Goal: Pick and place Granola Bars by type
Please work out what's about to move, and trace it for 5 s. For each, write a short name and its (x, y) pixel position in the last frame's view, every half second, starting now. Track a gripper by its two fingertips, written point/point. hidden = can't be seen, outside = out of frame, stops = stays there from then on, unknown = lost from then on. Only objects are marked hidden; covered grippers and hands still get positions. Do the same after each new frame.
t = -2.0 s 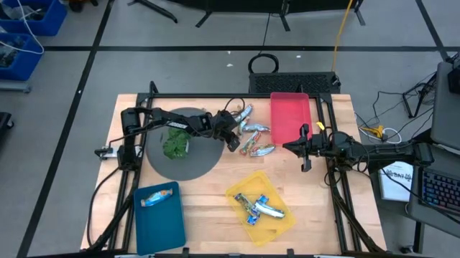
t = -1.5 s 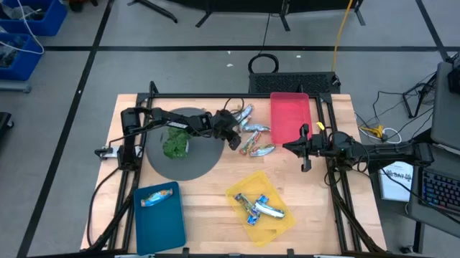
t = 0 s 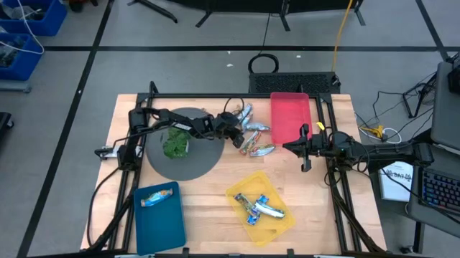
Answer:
granola bar in light blue and tan wrapper: (244, 123) (243, 127) (242, 129) (240, 128) (241, 128) (241, 128) (241, 127) (221, 154) (201, 180) (180, 207) (159, 213)
robot's left gripper: (241, 133)/(242, 135) (243, 136)/(243, 136) (240, 137)/(240, 137) (239, 132)/(244, 138) (239, 131)/(243, 136) (238, 135)/(243, 140) (240, 136)/(241, 136) (245, 140)/(245, 140) (224, 159)/(224, 159) (174, 218)/(174, 218) (150, 225)/(150, 226)

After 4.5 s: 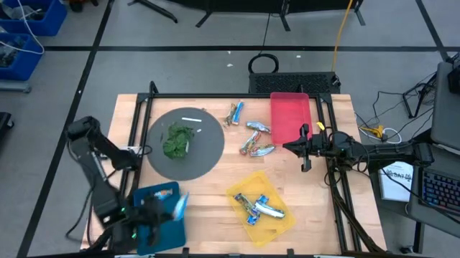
granola bar in light blue and tan wrapper: (180, 207) (159, 213) hidden hidden hidden (158, 216) stops
robot's left gripper: (174, 218)/(174, 218) (150, 225)/(150, 226) (155, 219)/(157, 224) (191, 143)/(192, 146) (204, 102)/(207, 104) (224, 107)/(229, 112) (229, 111)/(234, 115) (225, 117)/(230, 121) (225, 117)/(230, 121) (224, 117)/(228, 121) (226, 118)/(226, 118)

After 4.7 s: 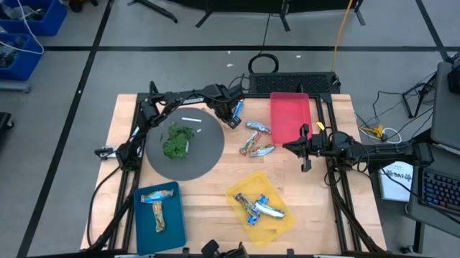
granola bar in brown and silver wrapper: (230, 115) (226, 116) (211, 131) (171, 187) (168, 210) (173, 214) stops
robot's left gripper: (226, 119)/(226, 119) (227, 117)/(227, 117) (203, 140)/(203, 140) (148, 205)/(148, 205) (162, 221)/(162, 221) (165, 223)/(165, 224) (166, 223)/(166, 226) (193, 161)/(193, 161) (213, 99)/(215, 101) (228, 112)/(230, 115) (235, 114)/(240, 121)

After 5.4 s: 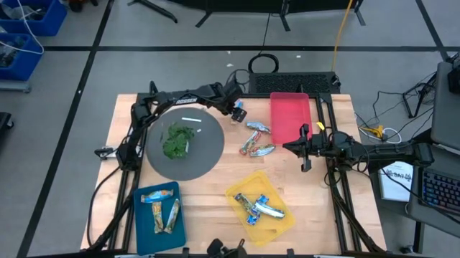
granola bar in bright blue wrapper: (238, 113) (238, 113) (239, 113) (242, 113) (241, 113) (237, 111) (237, 110) (238, 109) (236, 119) (235, 129) (235, 131)
robot's left gripper: (232, 111)/(239, 116) (231, 113)/(239, 117) (232, 116)/(235, 118) (236, 116)/(237, 116) (235, 117)/(238, 119) (232, 117)/(236, 120) (232, 116)/(234, 117) (233, 117)/(233, 117) (235, 115)/(235, 115) (227, 121)/(228, 122) (222, 131)/(228, 138)

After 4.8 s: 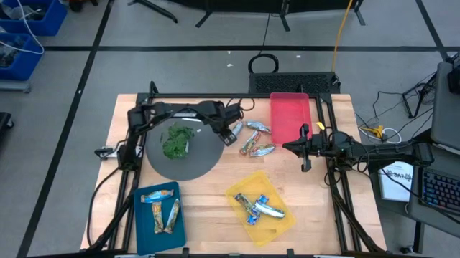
granola bar in bright blue wrapper: (235, 131) (234, 131) (235, 131) (235, 131) (233, 130) (228, 130) (210, 142) (170, 191) (158, 213) (163, 210) (164, 212)
robot's left gripper: (221, 131)/(225, 136) (222, 130)/(227, 138) (230, 132)/(236, 138) (237, 133)/(243, 138) (229, 136)/(235, 141) (228, 137)/(229, 138) (215, 137)/(215, 138) (165, 200)/(165, 201) (155, 225)/(155, 226) (160, 217)/(163, 223) (177, 182)/(179, 191)

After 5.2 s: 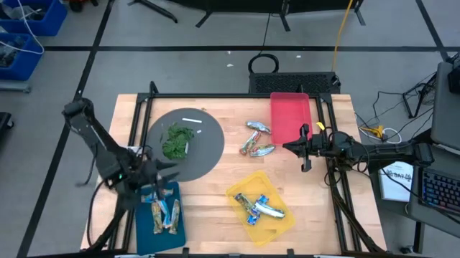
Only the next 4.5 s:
granola bar in silver wrapper: (258, 127) (258, 127) (258, 127) (258, 127) (258, 127) (258, 127) (258, 127) (258, 127) (254, 123) (249, 118)
robot's left gripper: (178, 166)/(180, 174) (182, 158)/(181, 166) (180, 155)/(179, 163) (180, 150)/(180, 158) stops
robot's right gripper: (283, 146)/(283, 145) (283, 145)/(283, 145) (285, 140)/(285, 140) (281, 118)/(282, 118) (259, 112)/(259, 112) (257, 123)/(258, 119) (255, 126)/(257, 120) (255, 127)/(258, 121) (257, 124)/(257, 124) (251, 114)/(251, 114)

